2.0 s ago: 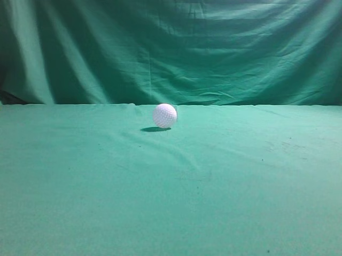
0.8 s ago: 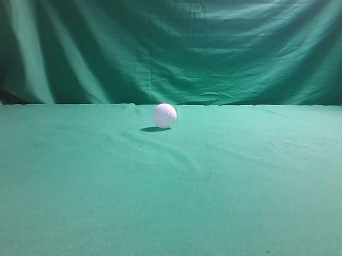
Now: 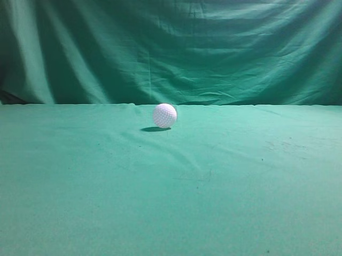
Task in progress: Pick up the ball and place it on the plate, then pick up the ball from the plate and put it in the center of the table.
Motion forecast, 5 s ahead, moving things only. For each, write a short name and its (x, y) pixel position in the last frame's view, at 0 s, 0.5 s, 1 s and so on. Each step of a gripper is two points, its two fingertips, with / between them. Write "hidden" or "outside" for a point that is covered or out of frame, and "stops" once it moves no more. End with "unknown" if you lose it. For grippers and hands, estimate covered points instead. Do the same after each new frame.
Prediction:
white dimpled ball: (165, 116) (165, 116) (165, 116) (165, 116) (164, 116) (164, 116) (164, 116) (163, 115) (161, 115) (151, 76) hidden
left gripper: outside outside outside (119, 62)/(127, 59) (125, 74)/(138, 71) (135, 95)/(158, 93) (146, 116)/(177, 114) (150, 121)/(176, 121) (152, 124)/(172, 124) (141, 87)/(162, 84) outside

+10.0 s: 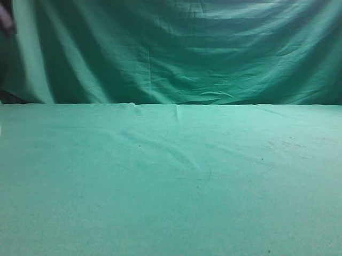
white dimpled ball: hidden (88, 143) (196, 150) (279, 153) (303, 147) (303, 137) (298, 131) (317, 134) (323, 136) hidden hidden
right gripper: outside outside outside outside outside (320, 94)/(339, 95) (275, 124)/(324, 119) (275, 139)/(328, 133) (291, 148)/(324, 144) (307, 148)/(323, 147) outside

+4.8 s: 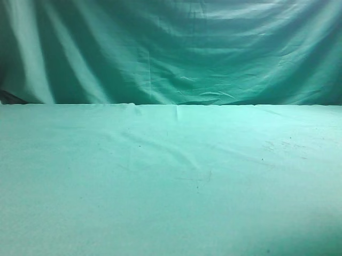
white dimpled ball: hidden hidden hidden hidden hidden (308, 4) (250, 40) (190, 78) (129, 115) (125, 119) (125, 119)
right gripper: outside outside outside outside outside (279, 17)/(319, 23) (225, 53)/(261, 56) (169, 90)/(201, 91) (112, 128)/(141, 125) (95, 94)/(136, 93) outside

